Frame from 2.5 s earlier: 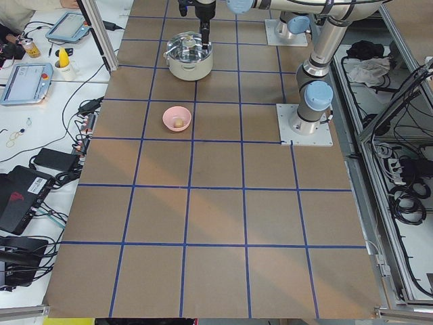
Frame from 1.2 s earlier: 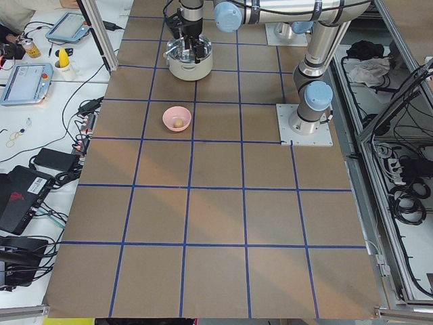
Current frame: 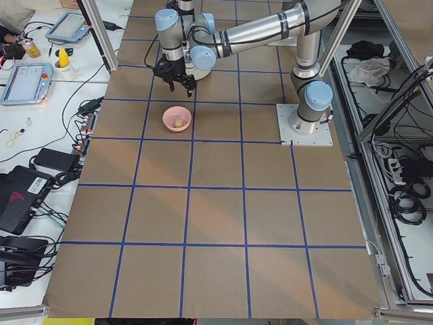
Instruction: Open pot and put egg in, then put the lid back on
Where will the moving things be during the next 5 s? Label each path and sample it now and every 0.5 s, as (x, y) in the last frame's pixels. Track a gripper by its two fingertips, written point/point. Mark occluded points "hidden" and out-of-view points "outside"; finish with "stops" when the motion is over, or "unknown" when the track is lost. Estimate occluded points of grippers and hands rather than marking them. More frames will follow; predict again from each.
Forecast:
glass pot lid: (189, 46) (189, 46) (189, 38) (189, 23) (189, 8) hidden hidden hidden hidden hidden hidden
robot's left gripper: (190, 97)/(174, 92) (191, 105)/(175, 101) (189, 107)/(172, 103) (189, 111)/(173, 108) (186, 113)/(169, 110) (185, 116)/(169, 114) (184, 118)/(172, 116) (185, 119)/(172, 117) (185, 121)/(172, 119) stops
robot's right gripper: (185, 47)/(189, 38) (187, 47)/(190, 41) (189, 45)/(191, 40) (189, 36)/(191, 31) (187, 9)/(188, 4) outside outside outside outside outside outside

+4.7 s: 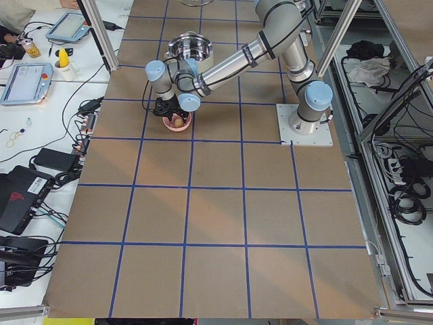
brown egg: (179, 123) (179, 123) (177, 122) (176, 121) (175, 114) (175, 92) (180, 70) (189, 48) (194, 50) (197, 51) (199, 51)
robot's left gripper: (185, 122)/(172, 121) (185, 122)/(172, 121) (184, 123)/(175, 122) (183, 122)/(174, 121) (180, 117)/(171, 116) (179, 98)/(170, 97) (184, 66)/(175, 66) (193, 46)/(184, 47) (198, 47)/(190, 49) (199, 47)/(191, 48) (202, 39)/(185, 37)

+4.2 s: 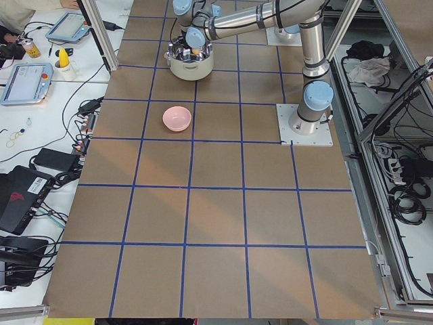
glass pot lid: hidden hidden hidden hidden (187, 24) (188, 32) (189, 42) (190, 45) stops
robot's left gripper: (199, 48)/(191, 50) (200, 44)/(189, 46) (198, 39)/(183, 32) (185, 46)/(177, 30) (182, 60)/(182, 44) (185, 76)/(188, 62) (190, 77)/(188, 64) (192, 68)/(190, 55) (192, 65)/(191, 52) (192, 65)/(191, 52) (192, 62)/(195, 49)
robot's right gripper: outside outside outside outside (183, 17)/(186, 13) (184, 34)/(187, 29) (186, 40)/(189, 36) (187, 43)/(190, 39) (188, 44)/(191, 40) (188, 44)/(191, 39) (185, 38)/(189, 30)

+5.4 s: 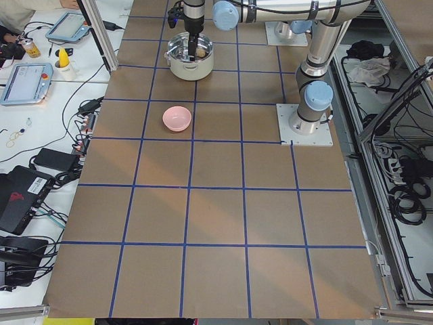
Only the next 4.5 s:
robot's right gripper: (185, 6)/outside outside outside stops

